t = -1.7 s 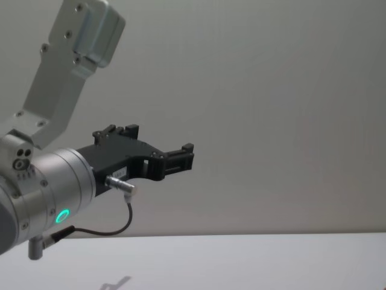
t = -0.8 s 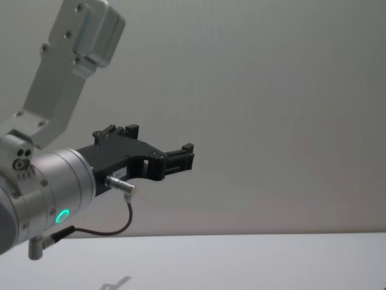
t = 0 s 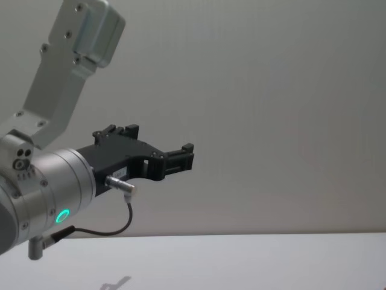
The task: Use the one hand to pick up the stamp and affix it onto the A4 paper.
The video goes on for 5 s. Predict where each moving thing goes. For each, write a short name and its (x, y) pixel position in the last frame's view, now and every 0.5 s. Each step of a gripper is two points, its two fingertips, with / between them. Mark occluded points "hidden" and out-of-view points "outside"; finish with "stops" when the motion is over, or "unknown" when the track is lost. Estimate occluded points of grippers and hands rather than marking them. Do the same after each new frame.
wooden stamp: (385, 289) (385, 289) (385, 289) hidden (385, 289) (384, 275) (370, 259) (342, 266) (310, 286) hidden hidden
right gripper: outside outside outside outside outside (375, 266)/(385, 262) (358, 259)/(373, 254) (327, 267)/(345, 262) (296, 289)/(315, 285) outside outside

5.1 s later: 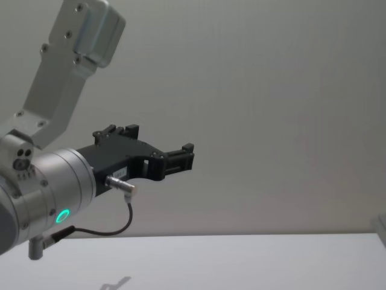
wooden stamp: hidden hidden (299, 286) (305, 245) (334, 224) (382, 234) hidden hidden hidden hidden hidden
right gripper: outside outside (286, 289)/(306, 285) (291, 245)/(310, 240) (318, 225)/(337, 219) (376, 236)/(385, 230) outside outside outside outside outside

